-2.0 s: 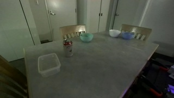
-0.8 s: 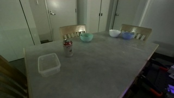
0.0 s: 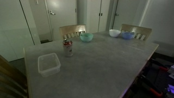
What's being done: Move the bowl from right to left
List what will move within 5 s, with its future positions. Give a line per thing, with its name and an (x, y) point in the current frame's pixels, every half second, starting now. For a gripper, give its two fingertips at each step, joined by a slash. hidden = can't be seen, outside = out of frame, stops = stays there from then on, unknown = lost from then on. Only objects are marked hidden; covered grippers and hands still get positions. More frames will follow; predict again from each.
gripper: outside outside outside outside (126, 4)/(124, 3) (120, 8)/(120, 9) (120, 12)/(119, 13) (124, 17)/(123, 18) (127, 20)/(125, 21) (130, 23)/(128, 24) (133, 30)/(130, 31)

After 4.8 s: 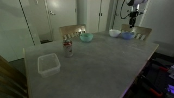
blue bowl: (128, 36) (128, 36) (128, 36) (128, 36) (129, 36) (131, 35) (133, 34) (135, 34) (139, 36) (142, 37) (139, 34)
gripper: (133, 27)/(131, 28) (131, 33)/(128, 33) (127, 34)/(124, 36) (126, 36)/(125, 36) (127, 36)/(127, 36) (127, 35)/(127, 35) (129, 34)/(128, 34) (131, 34)/(131, 34) (134, 36)/(134, 36) (138, 37)/(137, 37) (135, 34)/(135, 34)

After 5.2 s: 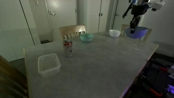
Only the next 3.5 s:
blue bowl: (136, 32) (133, 37) (130, 42) (130, 47) (130, 52) (129, 55) stops
gripper: (132, 32)/(132, 33) (129, 35)/(129, 35) (120, 40)/(119, 40) (118, 51)/(117, 51) (118, 54)/(117, 54) (124, 57)/(118, 59) (126, 53)/(116, 56) (123, 52)/(115, 54)

